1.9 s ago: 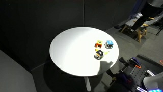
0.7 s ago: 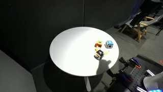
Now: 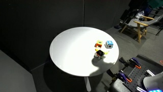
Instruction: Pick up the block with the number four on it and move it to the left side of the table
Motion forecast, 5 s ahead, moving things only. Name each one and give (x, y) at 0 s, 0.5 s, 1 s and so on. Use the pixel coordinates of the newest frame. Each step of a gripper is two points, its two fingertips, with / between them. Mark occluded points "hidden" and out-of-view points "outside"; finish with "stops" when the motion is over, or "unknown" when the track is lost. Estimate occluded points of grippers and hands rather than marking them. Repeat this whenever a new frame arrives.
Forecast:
gripper: (127, 24)/(120, 26) (122, 27)/(115, 29) (121, 29)/(115, 31) (121, 29)/(117, 32) (124, 27)/(120, 30) (124, 25)/(121, 28) (124, 25)/(120, 28) (124, 25)/(120, 28) (119, 27)/(116, 31) (116, 30)/(114, 35) (115, 31)/(114, 36)

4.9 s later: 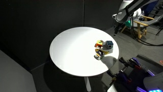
gripper: (115, 31)/(114, 36) (112, 33)/(112, 37) (111, 33)/(112, 37) (111, 35)/(112, 39) (111, 37)/(112, 41) (108, 39)/(109, 43) (108, 39)/(109, 44) (108, 39)/(109, 43) (109, 39)/(110, 43) (110, 39)/(112, 43) (110, 39)/(111, 43)

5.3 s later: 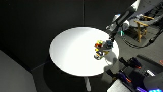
blue number four block: (109, 44) (109, 44) (109, 45) (109, 45) (109, 45) (108, 43) (107, 42) (104, 43) (100, 43) (98, 43) (98, 44)
gripper: (110, 40)/(111, 44) (109, 40)/(110, 44) (109, 40)/(110, 45) (109, 42)/(109, 44) (109, 43)/(109, 44) (109, 42)/(109, 42) (108, 41)/(107, 42) (105, 41)/(105, 42) (101, 41)/(100, 41) (100, 41)/(99, 41) (100, 41)/(99, 42)

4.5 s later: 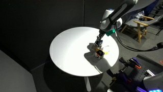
blue number four block: (98, 43) (98, 44) (97, 45) (94, 46) (91, 48) (89, 50) (88, 51) stops
gripper: (100, 41)/(99, 41) (100, 41)/(99, 41) (98, 42)/(97, 43) (95, 44)/(95, 44) (92, 46)/(91, 47) (90, 48)/(89, 48) (90, 49)/(87, 50) (91, 48)/(85, 50) (90, 48)/(84, 50) (93, 47)/(88, 50) (97, 46)/(92, 50)

